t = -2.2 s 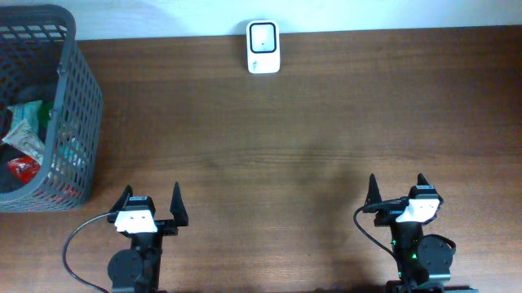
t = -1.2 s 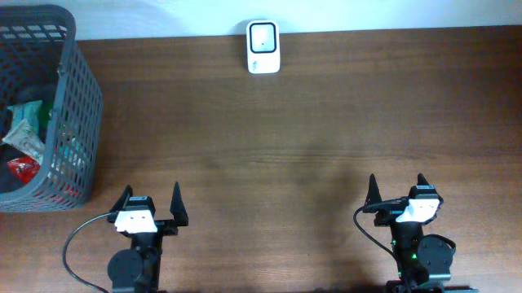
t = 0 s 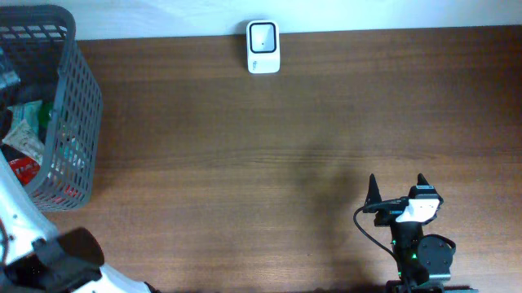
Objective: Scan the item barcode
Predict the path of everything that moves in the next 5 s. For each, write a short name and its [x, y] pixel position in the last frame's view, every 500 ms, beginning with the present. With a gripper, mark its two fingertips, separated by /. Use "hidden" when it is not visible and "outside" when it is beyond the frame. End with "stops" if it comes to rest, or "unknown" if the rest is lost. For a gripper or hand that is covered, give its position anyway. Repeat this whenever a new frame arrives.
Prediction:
white tube with gold cap: [27, 143] [29, 146] [29, 147] [25, 126] [80, 53] [222, 64] [285, 112] [290, 129] stops
robot's left gripper: outside outside/[24, 142] [27, 167]/[45, 155] [11, 124]/[11, 123] outside [242, 46]/[242, 46] [289, 113]/[290, 113] [278, 100]/[307, 100] [12, 49]/[59, 9] outside/[32, 134] [26, 192]/[48, 177]

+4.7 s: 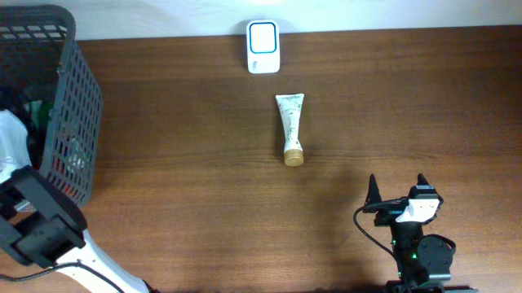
red snack packet: [29, 167] [34, 173] [1, 65] [87, 87] [174, 109] [260, 131] stops
small teal and white tissue pack: [73, 152] [73, 152] [73, 152] [73, 152] [73, 152] [73, 152] [73, 152] [73, 152] [45, 144] [1, 117] [206, 70]
robot's left gripper: [19, 183]/[55, 157] [39, 188]/[39, 188] outside [224, 73]/[225, 73] [263, 125]/[273, 126] [152, 35]/[197, 26] outside/[8, 95] [45, 175]/[68, 152] [68, 164]/[68, 164] outside [193, 77]/[193, 77]

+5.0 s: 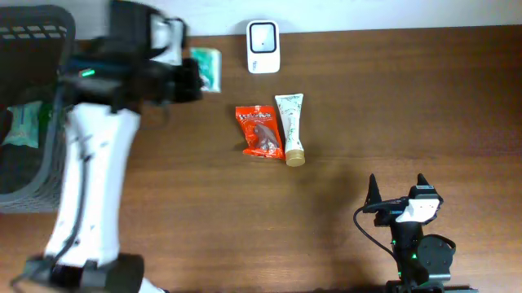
small teal and white tissue pack: [206, 70] [225, 128] [229, 127] stops
mint green pouch: [24, 125] [24, 125] [24, 125] [24, 125] [24, 125] [24, 125] [24, 125] [28, 122] [30, 117] hidden [112, 34]
jar with green lid: [57, 120] [57, 120] hidden [57, 120] [57, 120] [57, 120] [57, 120] [65, 113] [73, 107] stops
robot's left gripper: [193, 77]/[193, 77] [219, 127]/[219, 127] [171, 54]/[210, 45] outside outside/[18, 118] outside/[30, 110] outside/[15, 127] [0, 130]/[28, 122] [12, 122]/[38, 112] [30, 128]/[31, 127] [29, 50]/[30, 49]

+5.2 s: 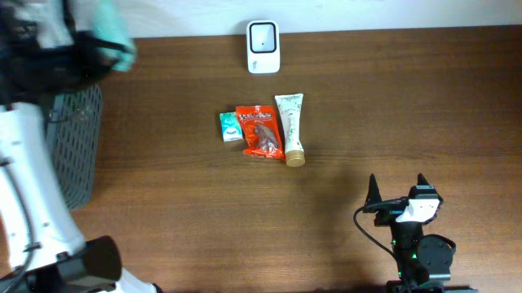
mint green pouch: [112, 34] [200, 110] [211, 139] stops
jar with green lid: [74, 106] [74, 106] [74, 106] [74, 106] [74, 106] [74, 106] [72, 107] [69, 110] [66, 112] [54, 103] [38, 91]
robot's left gripper: [120, 51]/[121, 50] [200, 130]/[202, 130] [171, 95]/[207, 94] outside/[9, 29] [13, 96]/[50, 74] [36, 102]/[71, 84] [29, 106]/[61, 89] [43, 107]/[75, 94] [36, 102]/[62, 91] [39, 108]/[63, 98] [32, 107]/[55, 97]

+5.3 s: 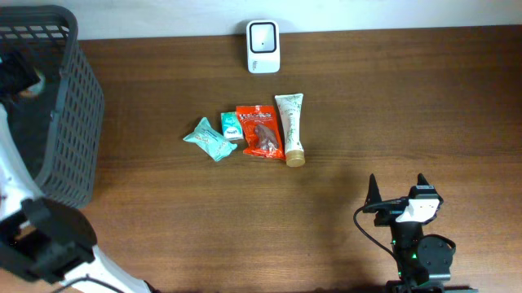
jar with green lid: [27, 82] [66, 21] [249, 33] [330, 110] [324, 118] stops
robot's left gripper: outside/[23, 66] [20, 11]/outside [235, 18]/[262, 18] [317, 92]/[341, 96] [317, 105]/[339, 111] [306, 76]/[346, 83] [160, 79]/[206, 71] [127, 95]/[173, 82] stops
robot's right gripper: [374, 176]/[416, 175] [374, 176]/[416, 175] [374, 176]/[416, 175] [374, 176]/[416, 175] [374, 176]/[416, 175] [374, 176]/[416, 175] [374, 176]/[416, 175] [374, 176]/[416, 175] [344, 189]/[378, 170] [368, 212]/[404, 168] [337, 141]/[370, 120]

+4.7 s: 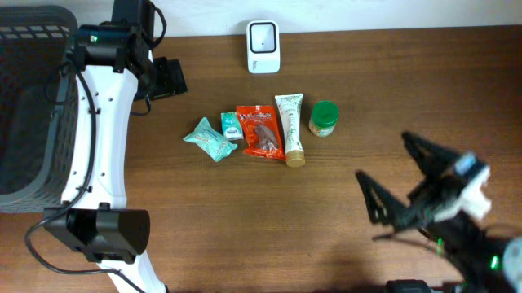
jar with green lid: [324, 118] [324, 118] [324, 118] [324, 118] [324, 118] [324, 118] [324, 118] [322, 118] [320, 119] [325, 125] [334, 139]
robot's right gripper: [360, 166]/[400, 130] [303, 144]/[334, 124] [265, 158]/[290, 147] [257, 144]/[288, 133] [285, 110]/[326, 101] [319, 91]/[358, 93] [309, 103]/[343, 104] [306, 113]/[341, 116] [306, 115]/[340, 122] [313, 122]/[335, 121] [320, 138]/[352, 124]

